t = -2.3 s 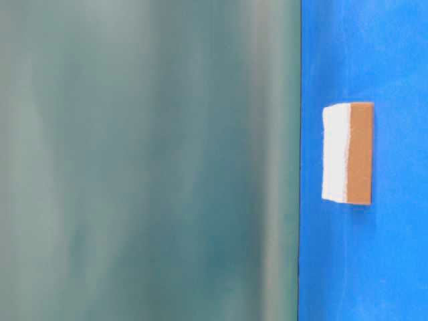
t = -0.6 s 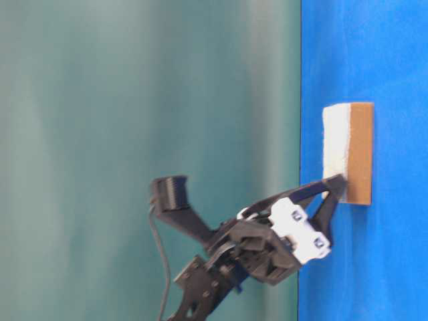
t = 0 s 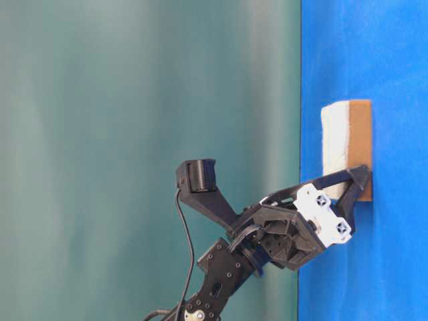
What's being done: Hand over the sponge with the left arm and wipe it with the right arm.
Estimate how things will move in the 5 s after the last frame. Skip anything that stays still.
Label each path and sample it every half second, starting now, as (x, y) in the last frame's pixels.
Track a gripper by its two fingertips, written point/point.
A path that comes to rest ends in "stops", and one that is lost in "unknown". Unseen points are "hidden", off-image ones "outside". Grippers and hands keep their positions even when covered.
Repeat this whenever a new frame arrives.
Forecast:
orange and white sponge: (347, 150) (335, 157) (303, 168) (286, 171) (289, 171) (289, 171) (291, 172) (297, 174) (293, 175) (282, 171) (306, 161)
left gripper: (369, 170)/(356, 170) (351, 178)/(344, 178) (317, 195)/(311, 194) (302, 205)/(297, 202) (305, 206)/(300, 203) (304, 206)/(300, 203) (305, 206)/(300, 204) (306, 207)/(300, 205) (305, 206)/(296, 202) (276, 227)/(261, 218) (225, 272)/(213, 254)
right gripper: outside outside outside outside (144, 35)/(151, 31) (186, 88)/(192, 82) (242, 135)/(243, 128) (306, 167)/(297, 159) (297, 164)/(291, 158) (280, 158)/(278, 154) (305, 148)/(302, 144)

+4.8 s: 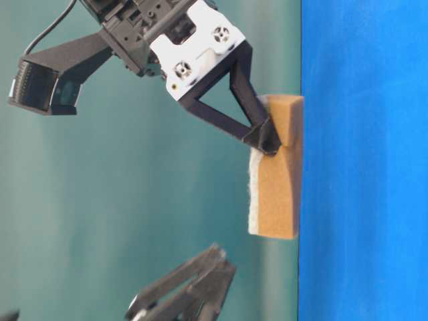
orange and white sponge: (276, 167) (352, 152) (414, 147) (402, 144) (374, 141) (408, 142) (427, 140) (397, 134) (372, 127) (419, 130) (397, 135)
left gripper: (232, 265)/(219, 248) (213, 284)/(203, 264) (219, 287)/(207, 266) (221, 288)/(209, 268) (222, 289)/(210, 268) (224, 290)/(212, 270) (226, 292)/(213, 270) (227, 293)/(214, 271) (228, 295)/(214, 271) stops
right gripper: (274, 153)/(273, 149) (351, 139)/(347, 135) (422, 136)/(416, 133) (401, 134)/(396, 130) (373, 130)/(369, 127) (408, 127)/(406, 124) (427, 123)/(427, 120) (395, 123)/(390, 120) (372, 117)/(370, 115) (419, 114)/(419, 111) (408, 119)/(405, 116)

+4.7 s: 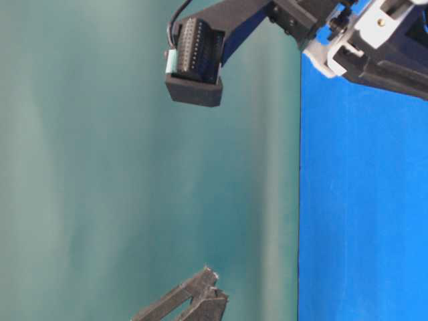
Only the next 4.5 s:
left gripper: (228, 296)/(215, 272) (229, 298)/(215, 273) (229, 298)/(216, 273) (230, 299)/(216, 273) (228, 301)/(215, 275) (217, 310)/(207, 283) (207, 318)/(199, 290) outside outside outside
right gripper: (427, 110)/(427, 108) (395, 124)/(390, 121) (393, 127)/(383, 123) (391, 130)/(377, 124) (376, 130)/(358, 124) (303, 116)/(288, 115) (229, 102)/(218, 106) outside outside outside

